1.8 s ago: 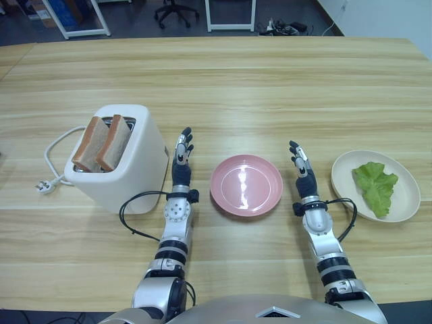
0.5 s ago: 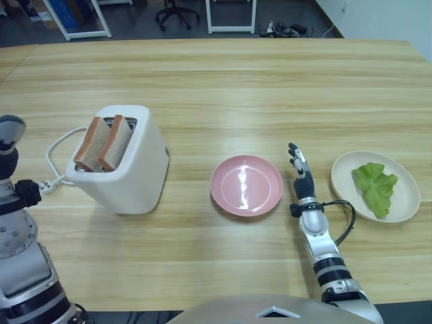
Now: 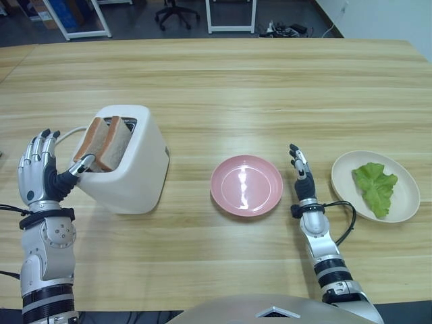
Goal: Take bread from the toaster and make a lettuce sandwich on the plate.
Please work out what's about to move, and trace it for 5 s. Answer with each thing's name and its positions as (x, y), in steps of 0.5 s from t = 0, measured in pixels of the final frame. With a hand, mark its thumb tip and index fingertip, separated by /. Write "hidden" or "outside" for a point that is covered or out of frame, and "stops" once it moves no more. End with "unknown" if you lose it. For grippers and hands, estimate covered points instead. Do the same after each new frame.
white bread slice: (93, 146) (93, 146) (56, 110) (46, 91) (143, 138) (240, 186) (257, 197) stops
pink plate: (246, 186) (246, 186) (246, 186) (247, 187) (252, 192) (256, 197) stops
left robot hand: (92, 157)/(57, 132) (95, 159)/(55, 136) (43, 124)/(24, 107) (22, 104)/(20, 92) (125, 139)/(121, 128) (227, 174)/(222, 164) (221, 172)/(217, 152) (194, 164)/(192, 136) (197, 170)/(195, 145) (201, 174)/(198, 148) (203, 176)/(200, 151)
right robot hand: (297, 160)/(291, 144) (298, 161)/(292, 145) (297, 161)/(291, 146) (298, 162)/(292, 147) (300, 161)/(295, 146) (303, 160)/(298, 145) (350, 154)/(365, 135) (390, 159)/(425, 131) (377, 190)/(399, 163) (383, 191)/(390, 174) (381, 185)/(390, 168)

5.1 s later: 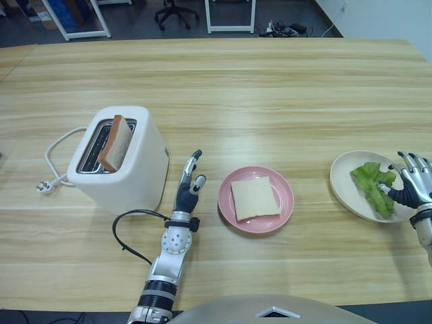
green lettuce leaf: (375, 188) (372, 186) (377, 178) (352, 163) (293, 183) (258, 192) stops
left robot hand: (204, 177)/(200, 151) (205, 178)/(200, 153) (205, 180)/(200, 155) (205, 180)/(200, 155) (206, 179)/(201, 155) (206, 178)/(202, 155) (204, 178)/(198, 148) (123, 151)/(72, 117) (112, 142)/(101, 140) (119, 149)/(101, 143) (125, 155)/(101, 145)
right robot hand: (380, 184)/(390, 167) (358, 195)/(365, 180) (377, 184)/(379, 176) (354, 164)/(356, 150) (301, 191)/(299, 178) (264, 212)/(263, 189) (290, 190)/(290, 146) (352, 153)/(337, 116) (350, 156)/(337, 120) (346, 159)/(333, 125) (342, 161)/(330, 130)

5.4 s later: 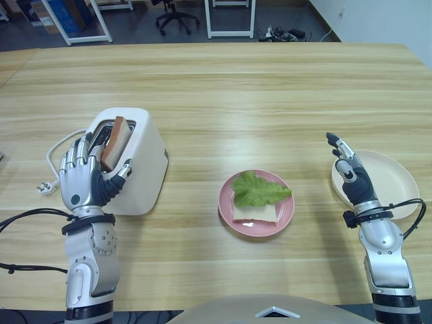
white bread slice: (116, 146) (115, 146) (130, 113) (155, 59) (194, 111) (234, 163) (256, 194) (255, 196) stops
left robot hand: (130, 161)/(101, 147) (119, 158)/(97, 149) (115, 130)/(92, 117) (115, 84)/(86, 62) (166, 121)/(146, 104) (216, 158)/(205, 145) (242, 175)/(236, 160) (232, 163)/(222, 136) (223, 152)/(209, 112) (216, 195)/(209, 170) (209, 239)/(210, 228)
right robot hand: (338, 163)/(327, 134) (338, 164)/(327, 135) (338, 164)/(328, 135) (338, 163)/(328, 135) (317, 179)/(311, 145) (296, 194)/(294, 154) (279, 210)/(279, 166) (269, 226)/(267, 182) (258, 243)/(254, 198) (276, 253)/(271, 224) (294, 264)/(288, 250)

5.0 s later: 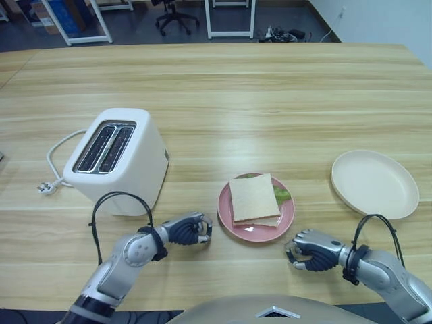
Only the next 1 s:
white bread slice: (255, 205) (249, 183) (247, 175)
white bread slice: (254, 198) (247, 177) (245, 169)
green lettuce leaf: (259, 192) (249, 171) (245, 163)
pink plate: (256, 207) (249, 184) (247, 175)
left robot hand: (209, 239)/(210, 228) (217, 207)/(209, 198) (185, 170)/(187, 147)
right robot hand: (294, 264)/(288, 250) (279, 219)/(279, 199) (316, 181)/(312, 147)

